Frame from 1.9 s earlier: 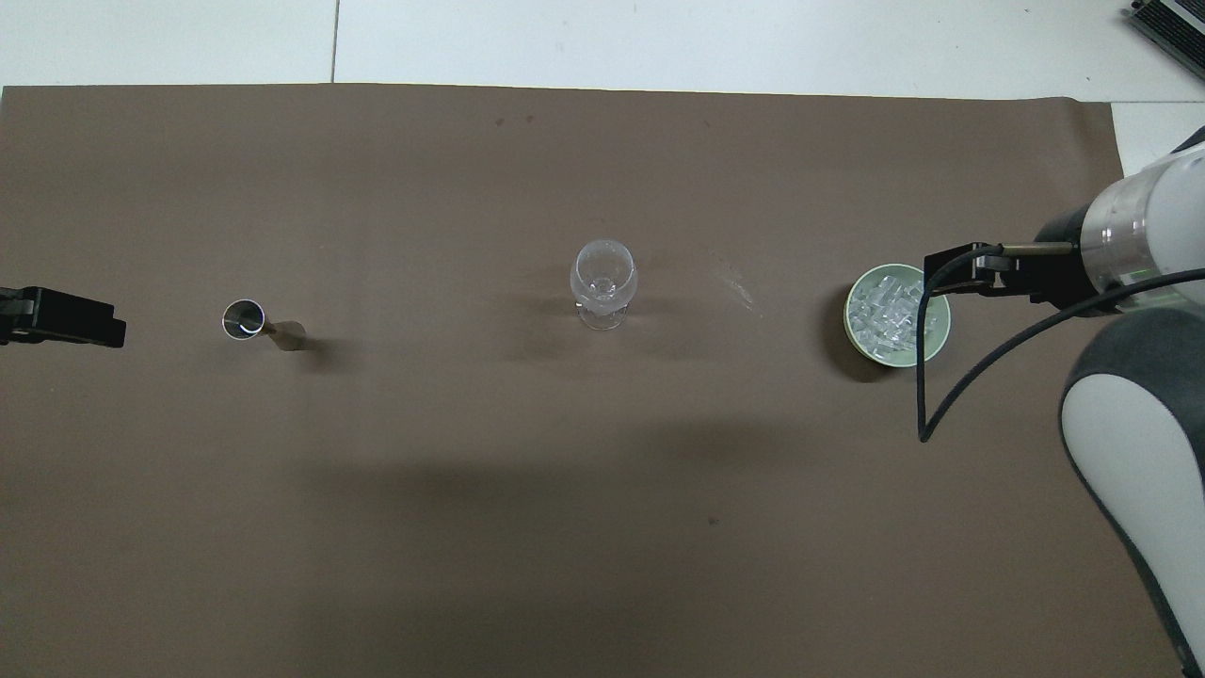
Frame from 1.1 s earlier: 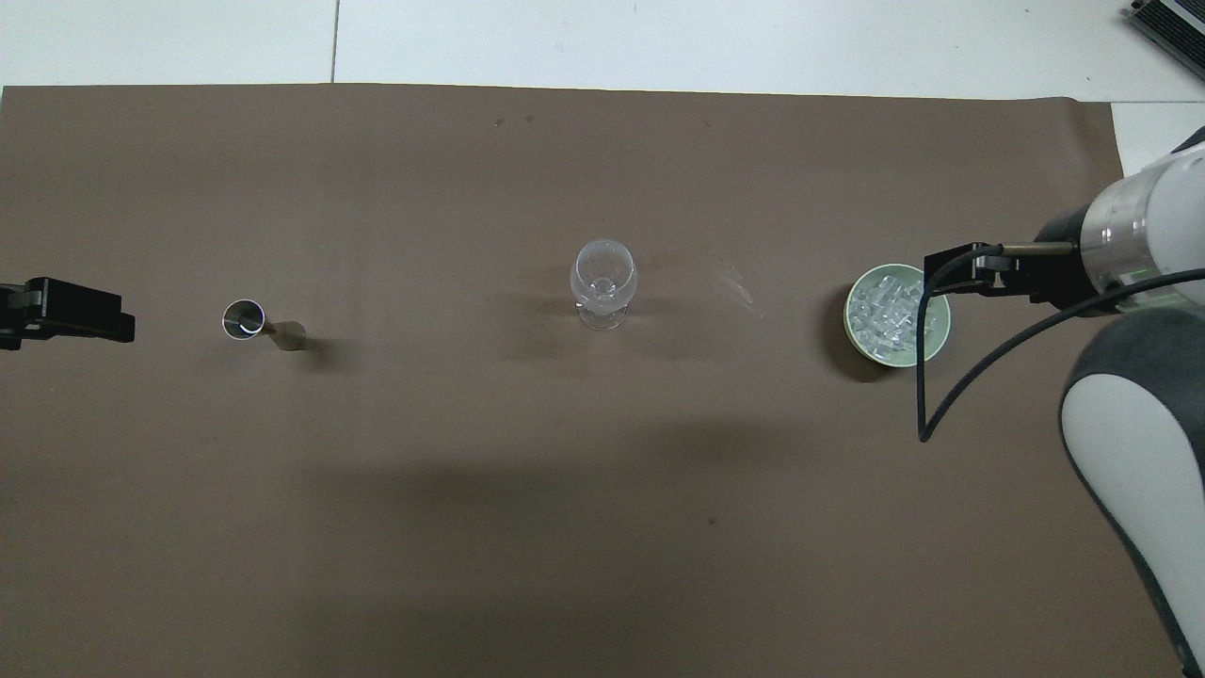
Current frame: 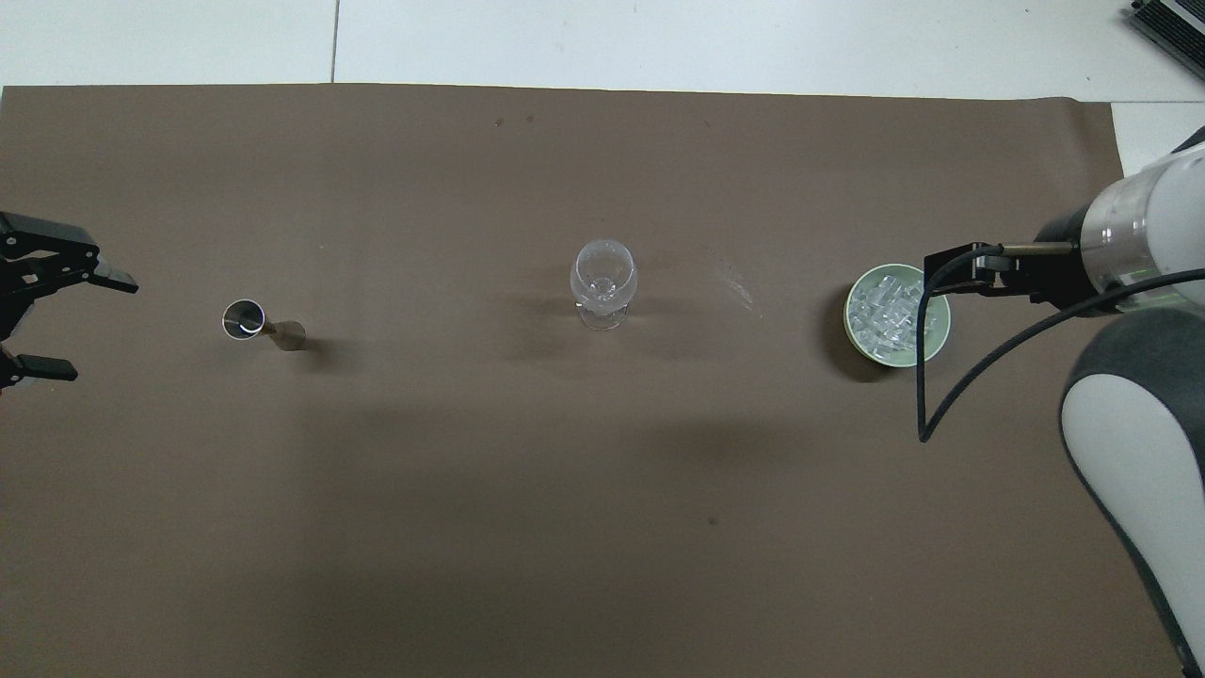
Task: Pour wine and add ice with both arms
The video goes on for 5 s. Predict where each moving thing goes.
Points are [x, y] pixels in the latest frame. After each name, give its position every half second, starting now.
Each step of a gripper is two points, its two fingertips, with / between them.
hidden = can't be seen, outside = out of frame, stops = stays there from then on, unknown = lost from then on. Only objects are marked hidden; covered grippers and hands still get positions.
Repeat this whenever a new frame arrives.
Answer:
robot's left gripper: [128, 281]/[73, 362] [95, 246]/[80, 338] [101, 247]/[101, 329] [151, 271]/[157, 339] [213, 285]/[218, 352] [249, 278]/[257, 345] [256, 274]/[265, 341] [266, 285]/[273, 338] stops

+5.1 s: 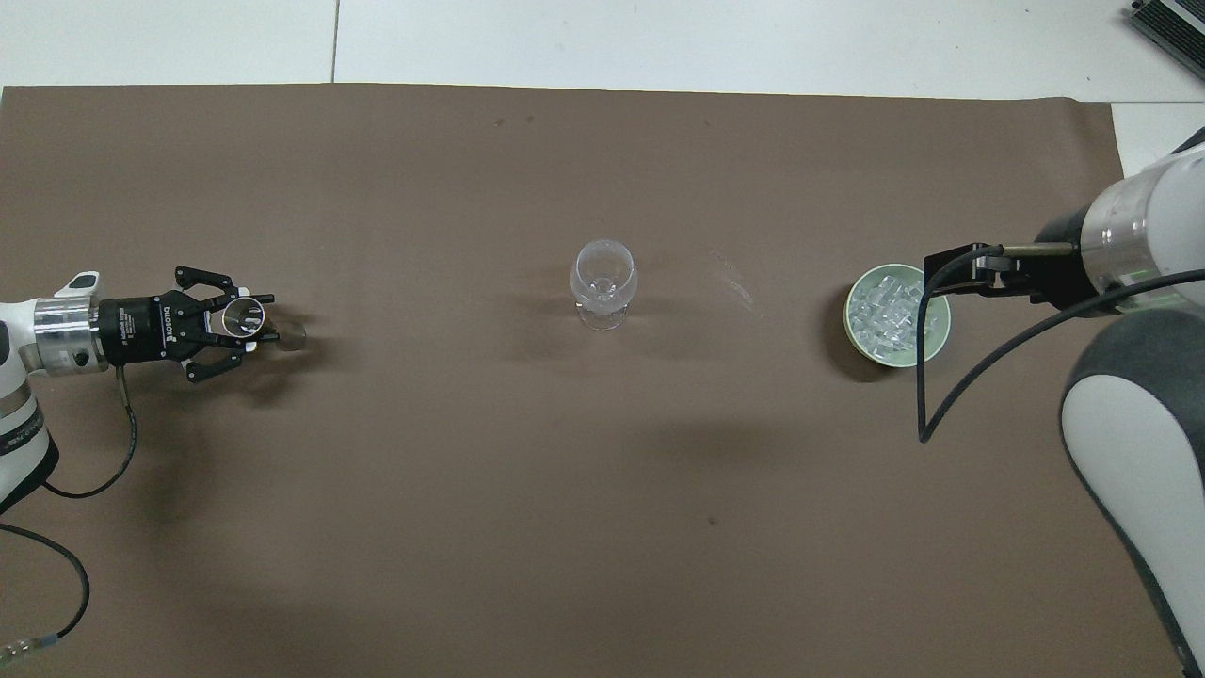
metal jigger: [262, 324] [260, 324] [261, 321] [259, 312] [250, 285] [299, 256] [367, 231] [438, 234] [561, 254] [551, 254] [551, 263]
robot's left gripper: [271, 294]/[276, 329] [268, 294]/[272, 328] [270, 303]/[273, 320] [271, 304]/[273, 321] [254, 270]/[257, 289] [309, 244]/[312, 262] [380, 220]/[385, 238] [513, 233]/[519, 252] [556, 253]/[561, 273] [535, 248]/[539, 269] [538, 258]/[540, 278]

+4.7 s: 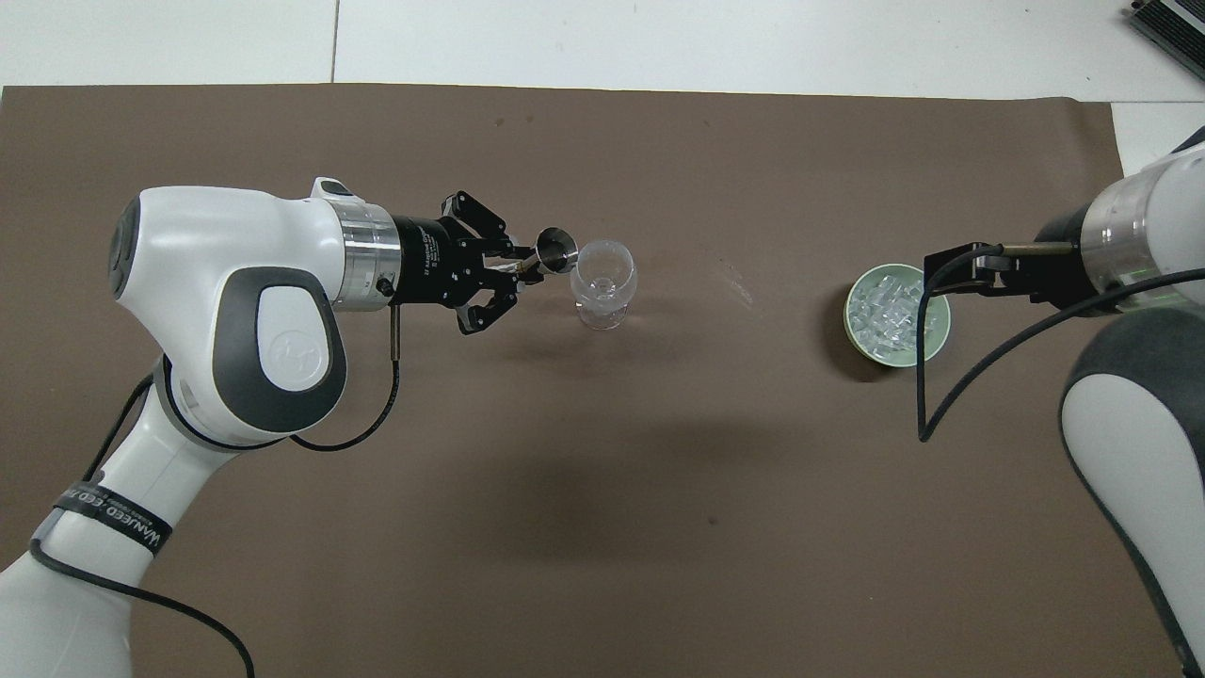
metal jigger: [548, 256] [554, 267] [557, 256] [565, 256] [572, 261] [576, 267] [575, 267] [575, 264] stops
robot's left gripper: [531, 249]/[534, 269] [545, 260]/[547, 280] [542, 239]/[544, 260] [550, 238]/[551, 259] [556, 242]/[554, 263] [558, 244]/[555, 264] [554, 242]/[550, 262] [554, 236]/[550, 255] [554, 230]/[548, 249] [563, 227]/[556, 245] [557, 220]/[549, 237]

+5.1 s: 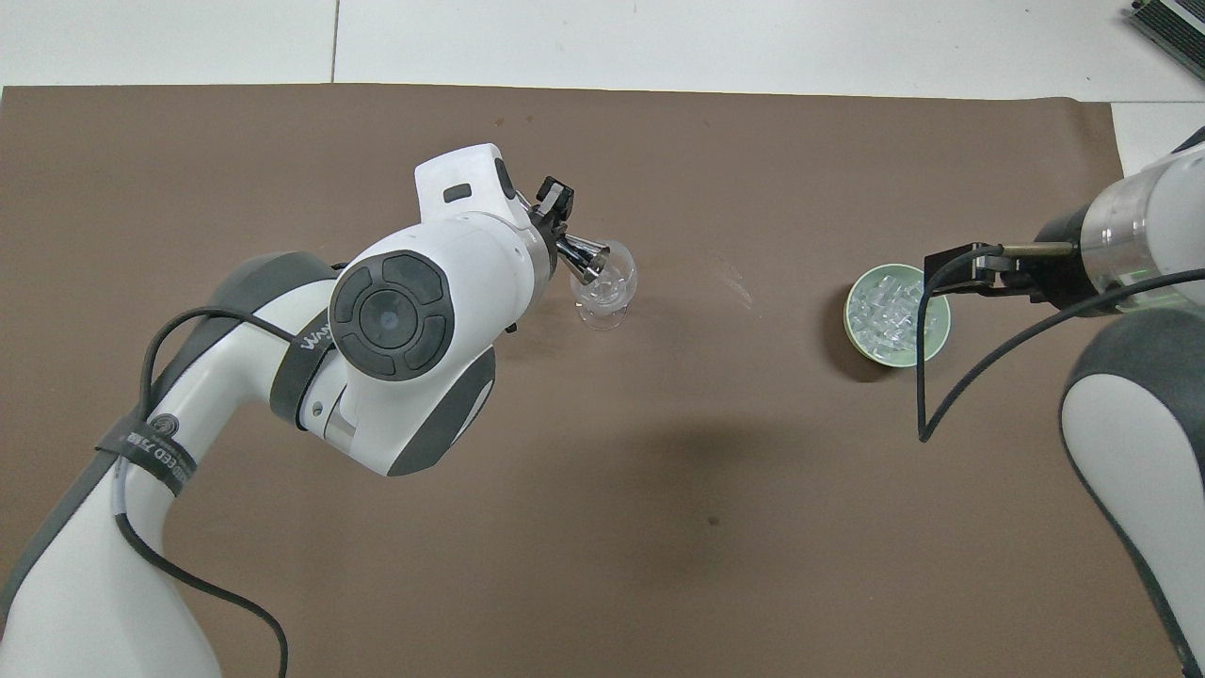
metal jigger: [578, 254] [580, 256] [587, 258] [585, 255] [584, 254] [595, 251] [541, 206] [427, 152] [343, 141] [308, 193] [281, 258]
robot's left gripper: [555, 220]/[546, 237] [558, 223]/[549, 240] [568, 218]/[558, 235] [562, 218]/[552, 235] [562, 219]/[551, 235] [576, 222]/[568, 240] [538, 194]/[539, 215] [425, 147]/[433, 166] [323, 143]/[334, 156] [307, 188]/[316, 199] [278, 265]/[284, 278]

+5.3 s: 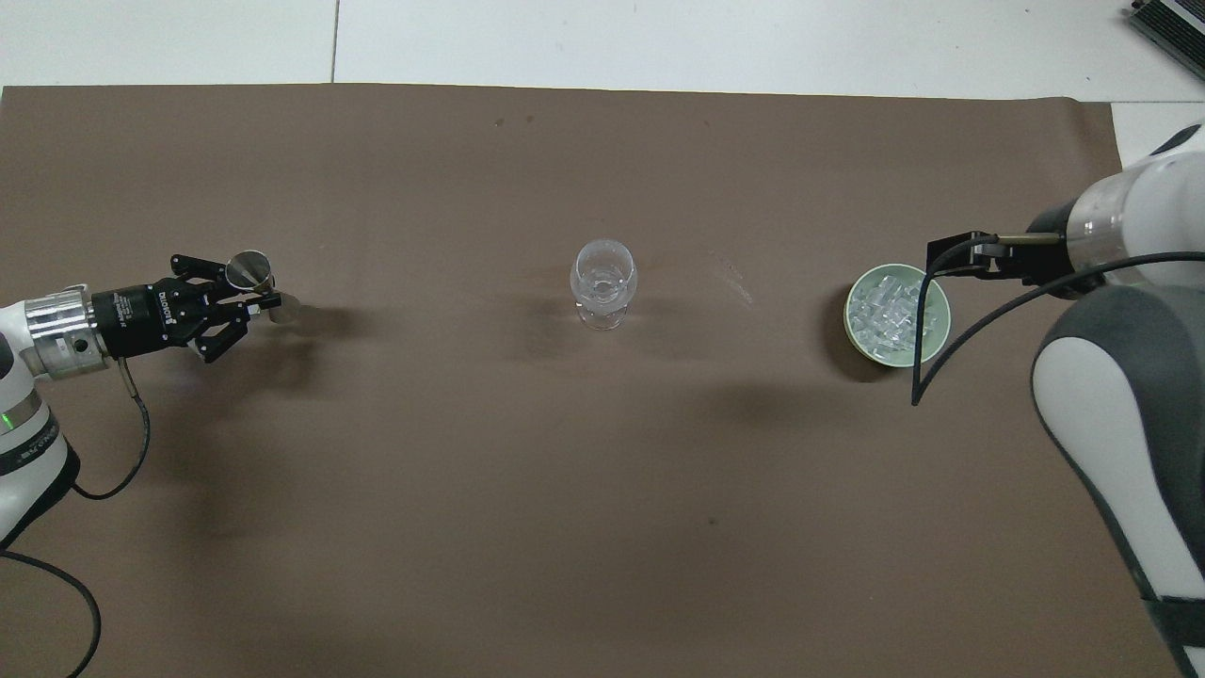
metal jigger: [262, 284] [248, 296] [261, 304] stops
clear ice cube: [887, 311] [887, 311] [887, 311] [887, 311] [887, 311] [887, 311] [888, 311] [896, 303] [905, 276] [830, 266] [719, 262]
robot's left gripper: [271, 278]/[276, 292] [263, 285]/[269, 300] [271, 292]/[276, 306] [276, 299]/[281, 314] [273, 293]/[282, 320] [250, 281]/[272, 343] [172, 270]/[188, 339] [116, 219]/[113, 293] [125, 207]/[83, 266] [162, 202]/[93, 233] [166, 239]/[80, 251]
robot's right gripper: [1027, 274]/[937, 268] [952, 266]/[879, 262] [937, 289]/[868, 286] [926, 312]/[862, 311] [920, 318]/[861, 318] [922, 314]/[866, 313] [908, 313]/[877, 313] [914, 307]/[889, 308] [942, 270]/[913, 272] [849, 251]/[817, 251] [738, 247]/[705, 245]

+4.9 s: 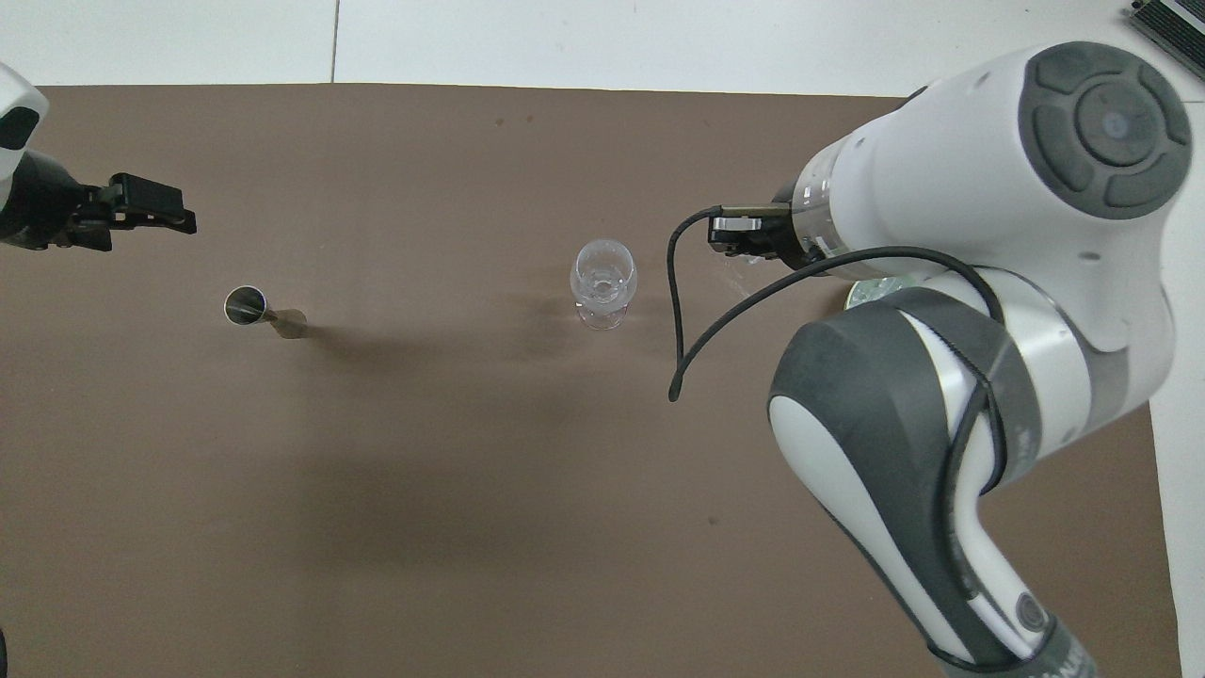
clear ice cube: [742, 264] [604, 254] [589, 260] [593, 265] [596, 270] [598, 276] [602, 287] stops
robot's left gripper: [178, 229]/[96, 243] [118, 309]/[16, 316] [116, 323]/[13, 330] [97, 323]/outside [66, 323]/outside stops
robot's right gripper: [756, 248]/[723, 245] [657, 241]/[625, 238] [614, 249]/[584, 248] [626, 259]/[597, 258] [625, 267]/[596, 266] [630, 265]/[599, 264] [636, 265]/[593, 264] [660, 249]/[597, 246] [789, 203]/[705, 201] [911, 196]/[824, 196] [1008, 193]/[914, 186]

